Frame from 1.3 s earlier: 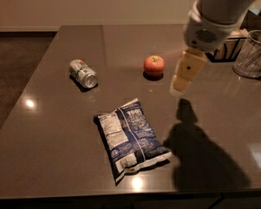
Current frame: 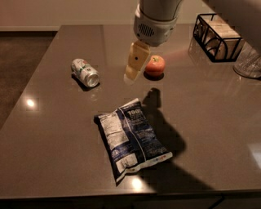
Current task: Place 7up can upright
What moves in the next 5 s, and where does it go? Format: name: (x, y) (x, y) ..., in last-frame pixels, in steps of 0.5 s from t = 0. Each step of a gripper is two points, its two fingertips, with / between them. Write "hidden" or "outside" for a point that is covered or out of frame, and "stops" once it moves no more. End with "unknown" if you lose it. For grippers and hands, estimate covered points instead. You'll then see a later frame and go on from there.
silver and green 7up can: (85, 73) (85, 73) (86, 73) (86, 73) (86, 73) (85, 73) (85, 73) (84, 73) (85, 72) (85, 69) (81, 63)
robot gripper with yellow fingers: (128, 83)/(149, 42) (109, 79)/(139, 45) (89, 75)/(129, 48) (73, 73)/(118, 51) (64, 76)/(109, 55) (57, 77)/(103, 58) (57, 77)/(103, 61) (63, 76)/(104, 62) (70, 75)/(100, 65) (74, 74)/(95, 65) (70, 69)/(90, 60)

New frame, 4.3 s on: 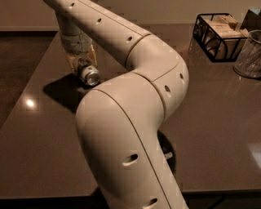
silver and green 7up can: (86, 71) (82, 65) (83, 65) (83, 66) (80, 57) (80, 55) (82, 56) (84, 59) (86, 62) stops
robot gripper with yellow fingers: (76, 76)/(96, 67) (72, 71)/(92, 61) (71, 70)/(92, 59) (68, 66)/(85, 56) (64, 56)/(77, 44) (65, 53)/(77, 42) (68, 55)/(80, 44) (71, 59)/(83, 47) (73, 62)/(84, 50) stops

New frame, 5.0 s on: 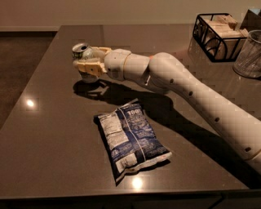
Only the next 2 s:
silver and green 7up can: (86, 63) (87, 63) (88, 64) (90, 64) (91, 65)
robot gripper with yellow fingers: (73, 63)/(85, 51) (74, 63)/(86, 51) (75, 63)/(89, 51) (76, 65)/(95, 49) (71, 71)/(104, 44)

